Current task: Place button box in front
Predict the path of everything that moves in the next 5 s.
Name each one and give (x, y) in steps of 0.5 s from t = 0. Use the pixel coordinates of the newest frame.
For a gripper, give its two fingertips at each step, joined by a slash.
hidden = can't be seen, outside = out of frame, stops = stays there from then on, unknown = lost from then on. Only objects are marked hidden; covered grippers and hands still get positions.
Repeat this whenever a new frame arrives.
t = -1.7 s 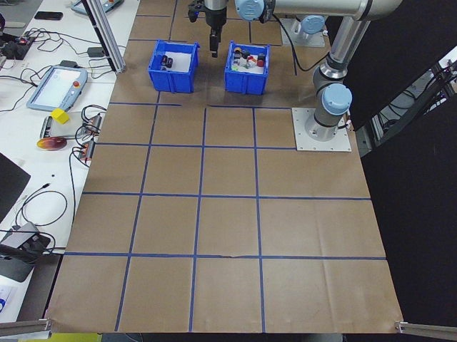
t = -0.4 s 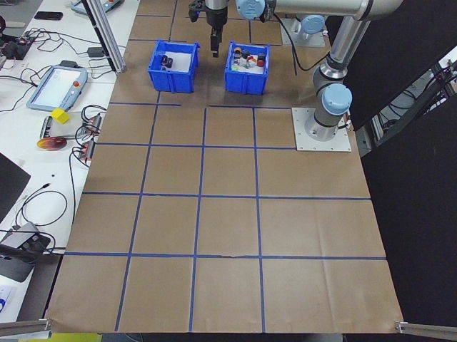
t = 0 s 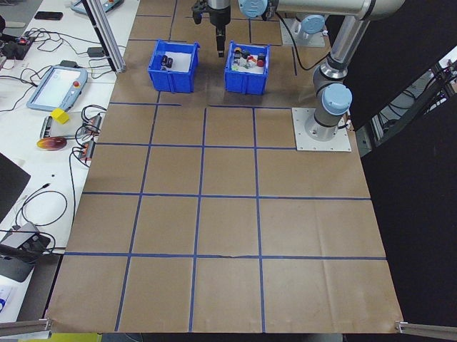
blue bin with colored buttons: (247, 68) (247, 68) (247, 68) (247, 68) (247, 68) (247, 68) (247, 68) (246, 68) (238, 67) (230, 66) (218, 65)
blue bin with dark cylinders: (174, 67) (174, 67) (174, 67) (174, 67) (174, 67) (174, 67) (174, 67) (173, 65) (170, 44) (166, 23) (166, 5)
left gripper: outside outside (177, 6)/(196, 12) (174, 25)/(193, 30) (178, 38)/(196, 41) (181, 51)/(199, 53) (186, 60)/(200, 62) (193, 59)/(196, 60) outside outside outside
right gripper: (221, 58)/(221, 48) (231, 55)/(221, 48) (243, 54)/(226, 48) (260, 55)/(242, 52) (266, 59)/(247, 56) (271, 63)/(253, 60) (273, 66)/(258, 64) (266, 65)/(263, 65) (259, 63)/(255, 63) (252, 61)/(248, 61) (240, 59)/(236, 59)

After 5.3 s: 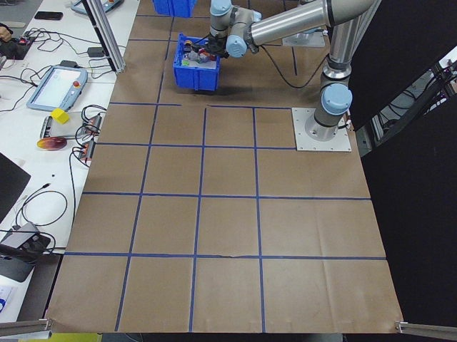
blue bin with colored buttons: (197, 63) (179, 62) stops
blue bin with dark cylinders: (175, 1) (189, 3) (202, 3) (214, 2) (221, 4) (229, 5) (233, 15) (237, 27) (240, 39) (240, 45) (240, 50)
left gripper: outside outside outside outside outside outside outside outside (256, 30)/(260, 30) (256, 35)/(260, 35) (256, 40)/(260, 40)
right gripper: (218, 58)/(215, 57) (200, 56)/(196, 56) (197, 57)/(193, 56) (196, 57)/(193, 56) (196, 55)/(192, 55) (196, 54)/(192, 53) (204, 51)/(195, 49) (214, 47)/(199, 44) (224, 44)/(203, 39) (223, 47)/(208, 41) (221, 51)/(213, 43)

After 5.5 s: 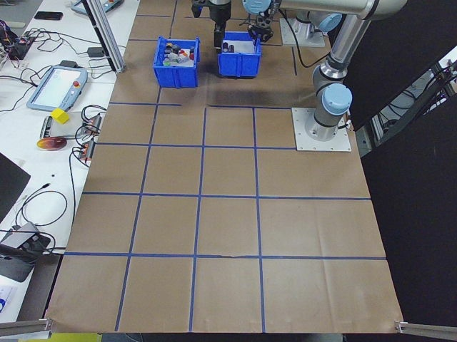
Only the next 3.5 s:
left gripper: (256, 45)/(260, 45) (250, 35)/(262, 39) (246, 28)/(263, 34) outside outside outside outside outside

